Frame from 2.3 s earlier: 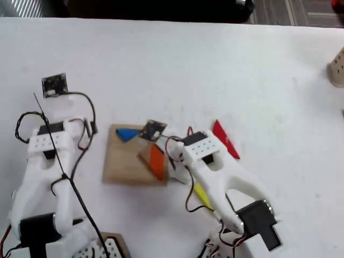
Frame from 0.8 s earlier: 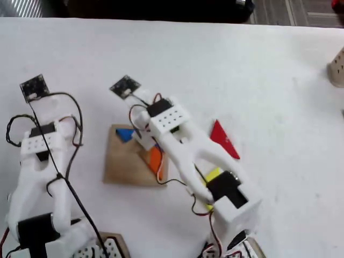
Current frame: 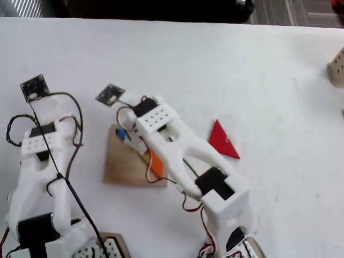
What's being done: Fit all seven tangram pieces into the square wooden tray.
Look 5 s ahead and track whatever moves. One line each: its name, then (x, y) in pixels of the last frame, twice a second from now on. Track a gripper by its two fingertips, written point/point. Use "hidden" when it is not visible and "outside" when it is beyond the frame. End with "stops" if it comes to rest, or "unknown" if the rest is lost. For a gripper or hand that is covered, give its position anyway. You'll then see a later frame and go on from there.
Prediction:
green square piece: hidden hidden (145, 141) (142, 143) (138, 146) (136, 145) (135, 144) (136, 143) hidden hidden hidden
right gripper: (140, 148)/(153, 135) (148, 145)/(161, 133) (156, 141)/(170, 131) (155, 144)/(168, 133) (152, 148)/(164, 137) (149, 159)/(160, 148) (146, 156)/(157, 145) (147, 158)/(158, 147) (135, 164)/(145, 154) (141, 157)/(150, 147) (142, 164)/(152, 153)

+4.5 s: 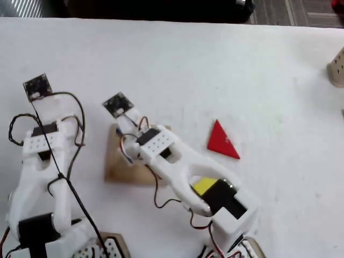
right gripper: (141, 157)/(150, 147) (142, 164)/(152, 153) (146, 162)/(156, 152) (151, 163)/(161, 153) (153, 164)/(163, 155) (160, 165)/(170, 156) (150, 172)/(160, 162) (148, 173)/(158, 163) (150, 168)/(161, 158) (166, 163)/(177, 154) (195, 150)/(210, 144)

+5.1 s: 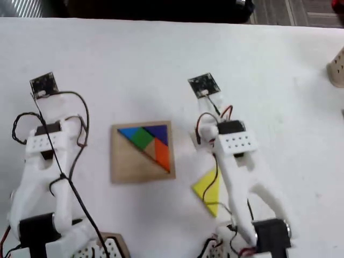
large red triangle piece: hidden (221, 142) (221, 143) (222, 144) (222, 145) (222, 145) (221, 145) (215, 142) (209, 139) (206, 137) (206, 137)
right gripper: (202, 147)/(218, 141) (206, 144)/(226, 135) (207, 146)/(227, 138) (209, 149)/(228, 140) (210, 151)/(229, 141) (211, 152)/(228, 141) (211, 151)/(227, 141) (204, 145)/(221, 136) (196, 139)/(215, 132) (192, 135)/(212, 130) (191, 135)/(211, 130)

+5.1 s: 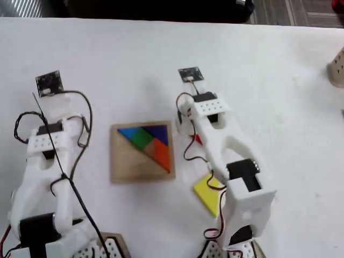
large red triangle piece: (206, 137) (206, 137) (204, 141) (203, 144) hidden hidden hidden hidden (195, 130) stops
right gripper: (191, 134)/(211, 130) (191, 135)/(211, 130) (192, 135)/(212, 131) (194, 135)/(212, 130) (191, 152)/(207, 143) (189, 159)/(203, 148) (188, 160)/(202, 149) (188, 161)/(202, 150) (199, 154)/(214, 144) (200, 144)/(216, 137) (189, 133)/(207, 131)

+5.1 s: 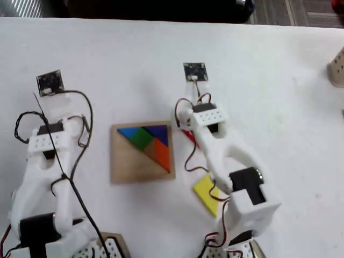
large red triangle piece: (197, 132) (212, 139) (214, 140) (216, 140) (214, 138) (214, 135) (216, 134) (221, 134) (220, 136) (190, 141) (151, 150)
right gripper: (186, 131)/(205, 130) (207, 130)/(226, 128) (206, 133)/(225, 130) (205, 137)/(223, 133) (204, 136)/(222, 132) (202, 137)/(219, 132) (205, 139)/(220, 132) (214, 134)/(226, 129) (214, 134)/(225, 130) (184, 142)/(194, 136) (146, 154)/(155, 145)

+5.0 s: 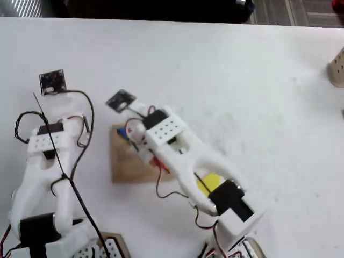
large red triangle piece: (151, 150) (138, 149) (133, 148) (129, 148) (130, 150) (130, 150) (130, 150) (130, 150) (130, 150) (130, 151) (128, 153)
left gripper: (68, 139)/(74, 137) (68, 139)/(74, 137) (68, 139)/(74, 137) (68, 139)/(74, 137) (68, 139)/(74, 137) (68, 139)/(74, 137) (70, 138)/(76, 137) (107, 141)/(113, 140) (119, 144)/(126, 145) (123, 145)/(129, 146) (127, 150)/(133, 152)
right gripper: (146, 154)/(155, 145) (134, 154)/(142, 146) (128, 152)/(138, 145) (123, 150)/(134, 144) (120, 153)/(135, 146) (157, 133)/(174, 127) (191, 141)/(210, 137) (222, 162)/(240, 161) stops

